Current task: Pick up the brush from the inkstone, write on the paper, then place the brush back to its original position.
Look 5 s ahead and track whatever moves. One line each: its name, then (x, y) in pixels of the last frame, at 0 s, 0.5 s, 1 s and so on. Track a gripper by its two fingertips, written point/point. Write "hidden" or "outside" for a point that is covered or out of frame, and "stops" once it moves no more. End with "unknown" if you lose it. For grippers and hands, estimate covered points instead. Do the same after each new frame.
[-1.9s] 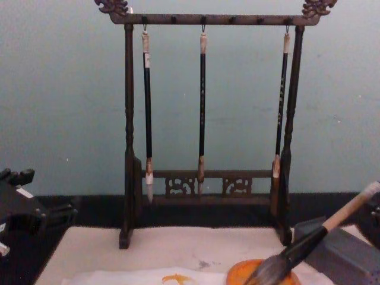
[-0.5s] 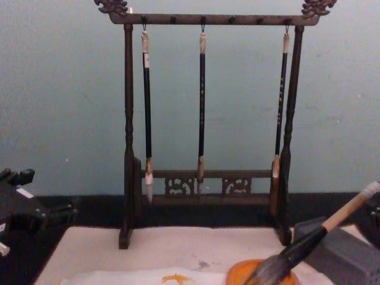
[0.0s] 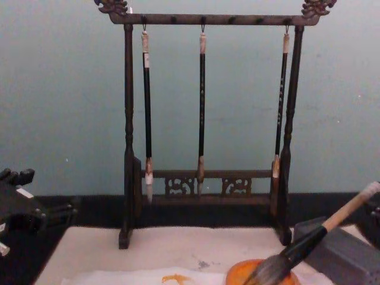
right gripper: (365, 205)/(379, 190) (366, 205)/(379, 191) (364, 192)/(379, 205) (354, 188)/(372, 212) (344, 185)/(363, 218) (334, 181)/(353, 219) (328, 180)/(347, 220) (327, 181)/(347, 219) (333, 187)/(345, 211) (337, 189)/(343, 201) (336, 181)/(342, 191)

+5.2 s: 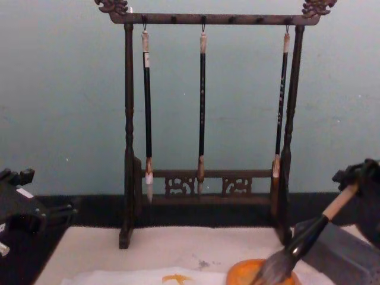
large calligraphy brush: (313, 229) (314, 207) (314, 184) (314, 162) (318, 166) (328, 185) (340, 223) (332, 243) (321, 254) (328, 259) (345, 254)
right gripper: (335, 178)/(341, 188) (327, 147)/(333, 155) (319, 116)/(325, 122) (311, 85)/(317, 88) (308, 87)/(315, 85) (313, 98)/(322, 92) (321, 130)/(329, 121) (311, 150)/(319, 140) (297, 164)/(305, 154) (306, 173)/(313, 162) (324, 169)/(331, 158)

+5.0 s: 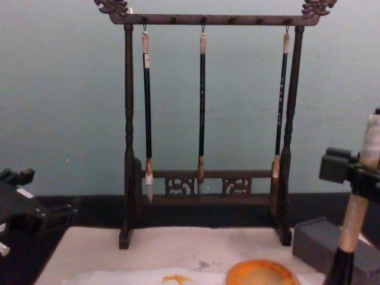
large calligraphy brush: (345, 254) (362, 253) (368, 242) (375, 230) (361, 202) (333, 162) (314, 176) (311, 200) (312, 213) (309, 222) (308, 229)
right gripper: (324, 169)/(331, 158) (341, 170)/(348, 159) (351, 154)/(358, 144) (361, 139)/(369, 130) (352, 113)/(359, 109) (331, 80)/(337, 83) (323, 107)/(329, 115) (326, 141)/(333, 151) (332, 158)/(338, 169) (330, 168)/(337, 180) (328, 177)/(335, 188)

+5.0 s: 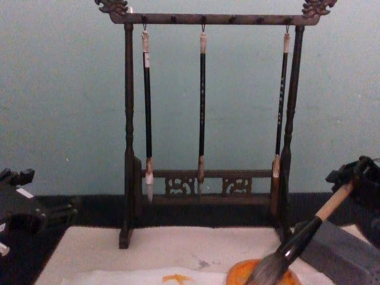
large calligraphy brush: (308, 229) (308, 232) (309, 233) (310, 238) (312, 240) stops
right gripper: (328, 177)/(335, 188) (328, 180)/(334, 191) (327, 179)/(336, 194) (320, 170)/(344, 210) (319, 170)/(344, 211) (321, 176)/(345, 216) (330, 179)/(352, 219) (339, 178)/(364, 211) (347, 175)/(377, 197) (320, 200)/(356, 192) (299, 220)/(343, 195)

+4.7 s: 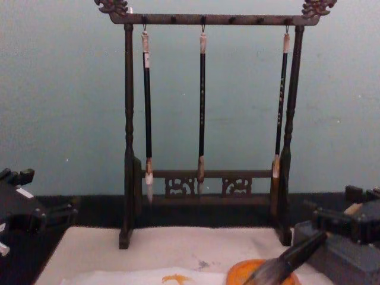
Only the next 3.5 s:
right gripper: (306, 208)/(348, 193) (295, 227)/(339, 197) stops

